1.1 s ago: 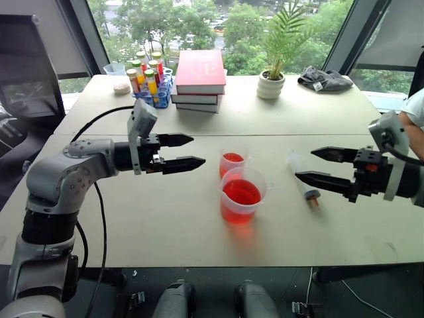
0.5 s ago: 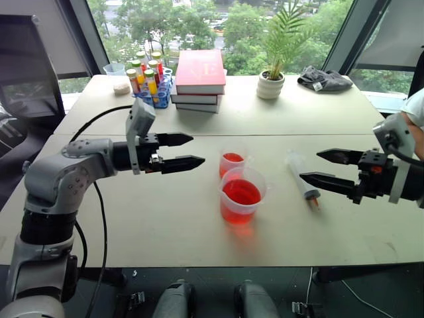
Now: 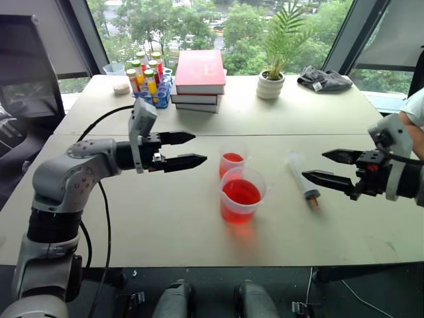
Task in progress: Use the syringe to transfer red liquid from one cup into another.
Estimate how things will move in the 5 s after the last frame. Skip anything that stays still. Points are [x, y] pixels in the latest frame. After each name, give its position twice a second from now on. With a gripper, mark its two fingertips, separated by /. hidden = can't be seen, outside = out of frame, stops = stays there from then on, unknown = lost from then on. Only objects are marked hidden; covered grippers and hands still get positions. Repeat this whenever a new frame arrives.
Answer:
clear plastic syringe: [303, 178] [303, 178] [306, 175] [288, 79] [267, 114] [248, 159] [249, 160] [250, 161] [251, 162] [251, 161] [254, 135]
left gripper: [196, 136]/[207, 158] [205, 137]/[216, 158] [205, 140]/[216, 163] [205, 132]/[216, 154] [216, 121]/[225, 145] [233, 111]/[240, 135] [240, 114]/[247, 131] [248, 118]/[253, 127] [254, 120]/[258, 123] [254, 114]/[256, 120] [231, 108]/[237, 125]
right gripper: [321, 154]/[301, 174] [302, 170]/[291, 173] [298, 170]/[289, 173] [289, 74]/[270, 78] [271, 104]/[249, 111] [252, 147]/[232, 156] [253, 149]/[233, 159] [254, 151]/[234, 161] [255, 153]/[235, 163] [255, 154]/[235, 164] [258, 130]/[237, 140]

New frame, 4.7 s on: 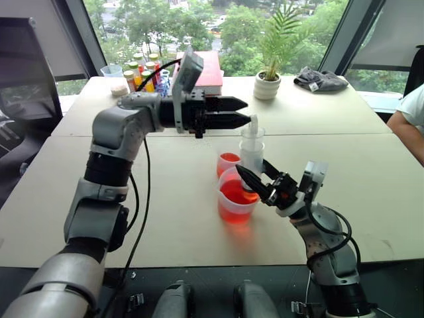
clear plastic syringe: [252, 160] [256, 118] [251, 99] [238, 112] [236, 118] [237, 117] [238, 114] [245, 108] [248, 104] [279, 121] [307, 146]
left gripper: [248, 105]/[252, 119] [219, 110]/[226, 129] [207, 106]/[217, 129] [225, 86]/[237, 109] [240, 80]/[248, 93] [244, 81]/[247, 85] [244, 91]/[246, 93] [247, 108]/[249, 110] [230, 103]/[238, 118] [213, 108]/[224, 130] [211, 119]/[221, 142]
right gripper: [256, 154]/[235, 165] [260, 114]/[239, 123] [255, 96]/[235, 103] [242, 107]/[225, 115] [239, 112]/[222, 121] [240, 110]/[222, 120] [242, 108]/[223, 116] [248, 102]/[229, 108] [251, 98]/[232, 104] [279, 115]/[263, 120] [304, 140]/[292, 144]

